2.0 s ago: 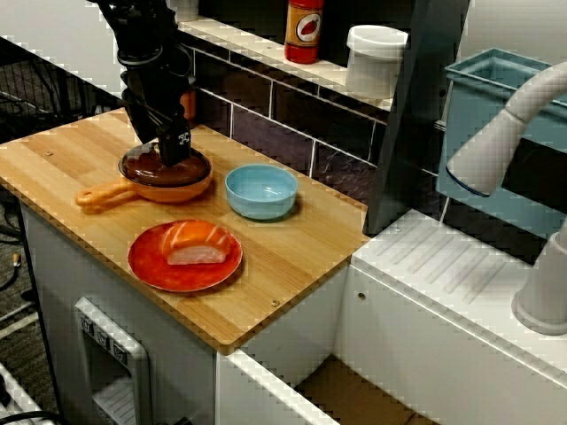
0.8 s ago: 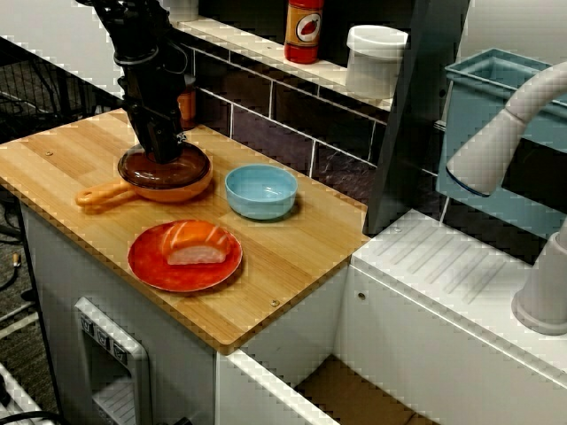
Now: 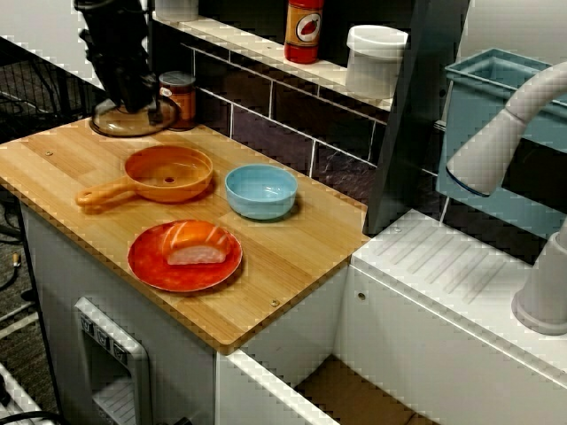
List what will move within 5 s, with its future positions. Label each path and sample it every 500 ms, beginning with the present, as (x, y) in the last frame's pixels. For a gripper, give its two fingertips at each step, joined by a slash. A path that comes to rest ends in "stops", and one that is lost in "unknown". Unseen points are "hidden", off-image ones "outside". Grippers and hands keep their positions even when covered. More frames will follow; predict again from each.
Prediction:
dark glass lid with yellow knob: (134, 116) (80, 97) (75, 119) (74, 133) (76, 143) stops
black robot gripper: (138, 110)/(128, 102) (83, 92)/(73, 85) (78, 114)/(68, 107) (79, 121)/(64, 112) (83, 120)/(60, 106) (89, 121)/(58, 106) (118, 139)/(86, 122) (131, 148)/(99, 129) (130, 158)/(99, 138) (109, 172)/(82, 148) (109, 183)/(83, 159)

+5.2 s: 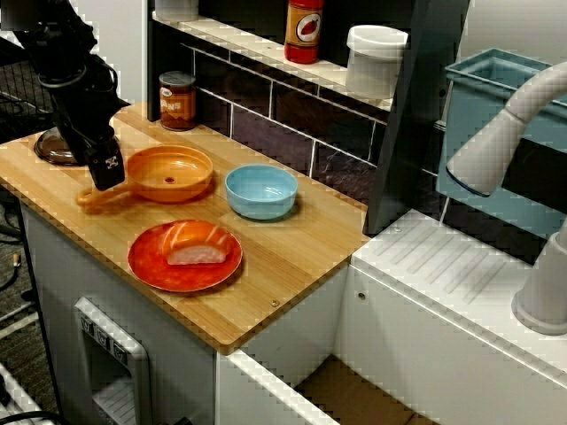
orange pan: (159, 176) (159, 177) (160, 177) (154, 171) (133, 149) (129, 133) (134, 114) (138, 100) (141, 95) (145, 95) (147, 99)
black robot gripper: (111, 188)/(85, 163) (113, 202)/(88, 176) (115, 207)/(97, 186) (113, 201)/(98, 184) (93, 175)/(79, 158) (92, 164)/(77, 147) (95, 151)/(80, 133) (97, 142)/(82, 123) (99, 139)/(84, 119) (101, 141)/(86, 120) (103, 146)/(87, 124)

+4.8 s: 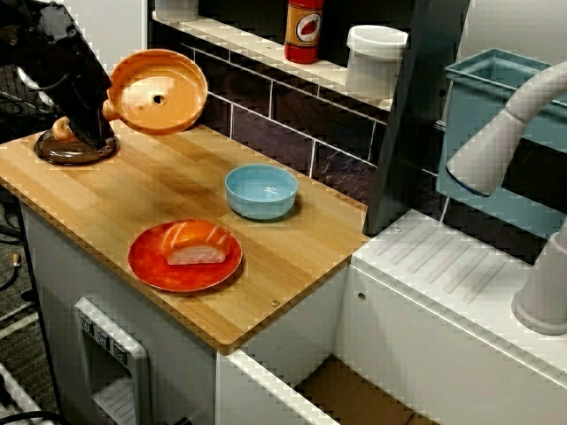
orange pan: (147, 96) (146, 103) (145, 105) (146, 109) (149, 117) (152, 124) (157, 140) (162, 159) (165, 171) stops
black robot gripper: (104, 143)/(88, 122) (103, 148)/(87, 126) (102, 142)/(87, 123) (104, 141)/(89, 123) (109, 147)/(95, 130) (114, 154)/(99, 137) (117, 168)/(103, 151) (121, 184)/(106, 166) (123, 194)/(103, 172) (121, 185)/(97, 160) (121, 173)/(96, 148)

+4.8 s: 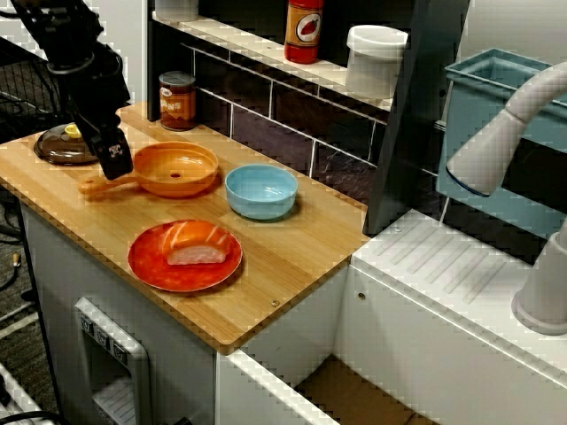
black robot gripper: (120, 176)/(96, 151) (122, 172)/(101, 146) (128, 181)/(123, 151) (140, 194)/(138, 165) (152, 202)/(152, 173) (164, 211)/(166, 182) (173, 217)/(173, 187) (177, 219)/(171, 189) (181, 229)/(171, 198) (184, 251)/(175, 220) (190, 276)/(180, 243)

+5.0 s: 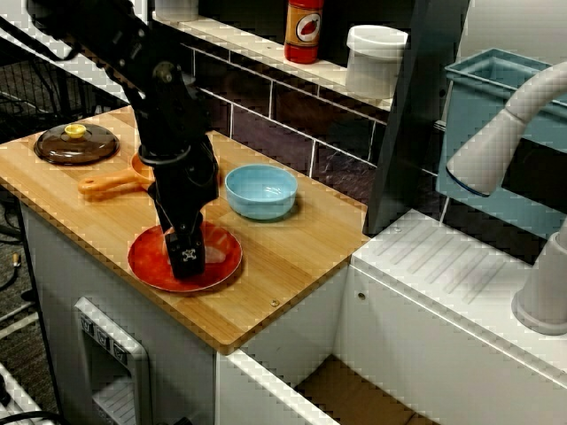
toy salmon sushi: (197, 243) (198, 238) (186, 184) (179, 151) (176, 151) (176, 158) stops
black robot gripper: (190, 276)/(180, 243) (196, 266)/(188, 243) (184, 208)/(177, 188) (183, 174)/(174, 155) (185, 164)/(169, 142) (182, 165)/(162, 142) (165, 156)/(145, 135) (145, 145)/(125, 125) (119, 136)/(98, 118) (94, 127)/(72, 111) (78, 124)/(56, 107)

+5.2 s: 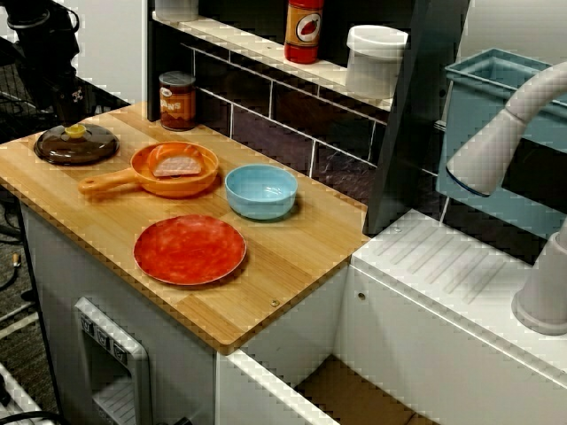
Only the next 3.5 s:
black robot gripper: (73, 123)/(51, 106) (82, 130)/(59, 114) (90, 140)/(66, 123) (84, 138)/(71, 129) (82, 139)/(72, 131) (79, 138)/(68, 130) (82, 119)/(73, 112) (83, 120)/(74, 113)

